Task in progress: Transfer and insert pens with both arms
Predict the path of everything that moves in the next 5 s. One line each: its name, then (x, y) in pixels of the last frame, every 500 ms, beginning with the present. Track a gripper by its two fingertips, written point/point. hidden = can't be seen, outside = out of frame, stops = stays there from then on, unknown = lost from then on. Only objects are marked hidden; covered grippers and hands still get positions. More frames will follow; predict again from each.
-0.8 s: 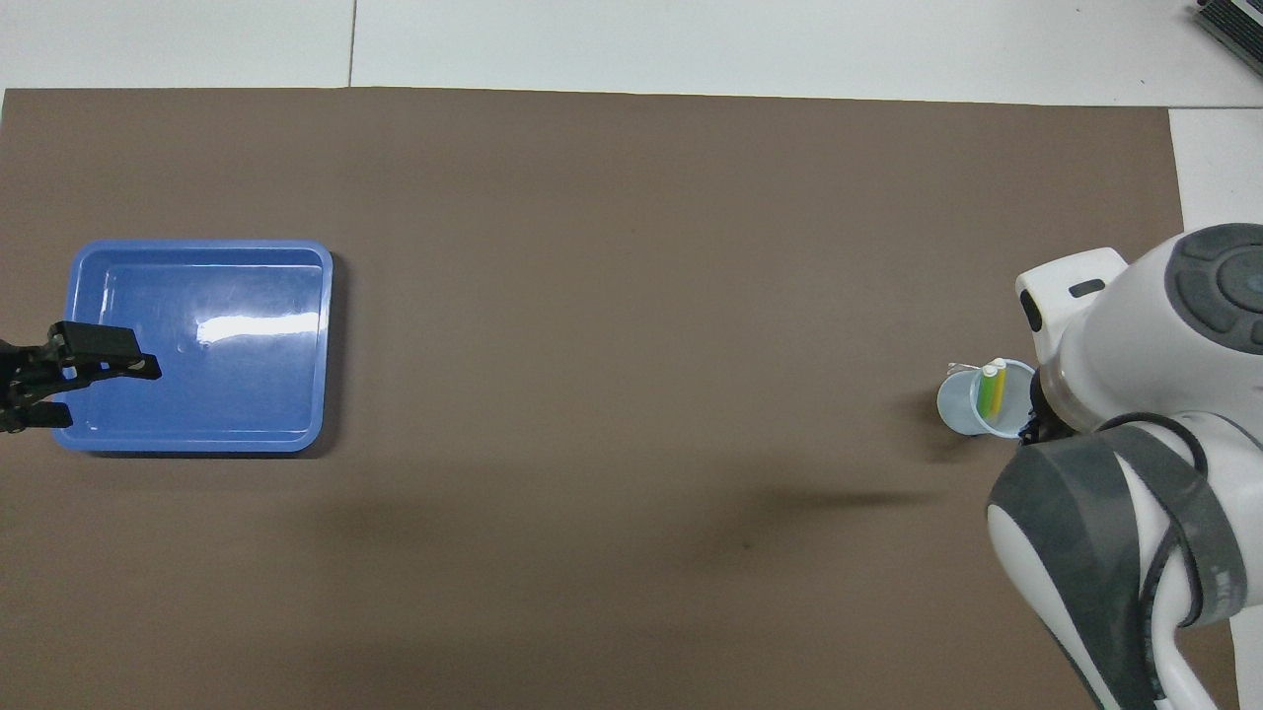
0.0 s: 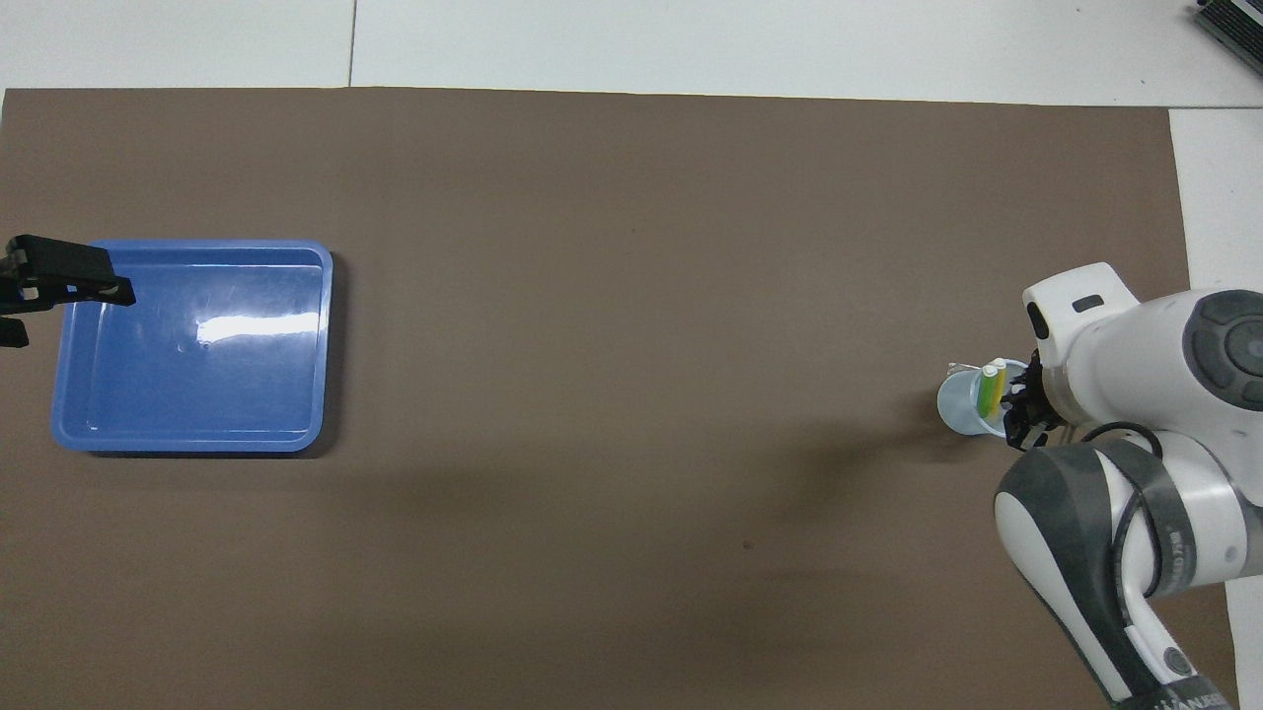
robot's left gripper: (123, 294)/(23, 334) (70, 303)/outside (58, 323)/outside (115, 332)/outside (121, 335)/(4, 346) (127, 342)/(11, 353) (126, 338)/(16, 353) (137, 336)/(30, 352) (136, 332)/(29, 348) (135, 331)/(28, 348) (121, 330)/(14, 348)
robot's right gripper: (1018, 386)/(1012, 400) (1017, 399)/(1007, 419) (1053, 401)/(1025, 454) (1104, 432)/(1051, 483) (1117, 414)/(1053, 469) (1109, 386)/(1027, 424) (1094, 393)/(1006, 420) (1107, 383)/(1016, 405) (1120, 376)/(1028, 396) (1119, 380)/(1024, 391) (1126, 372)/(1029, 381)

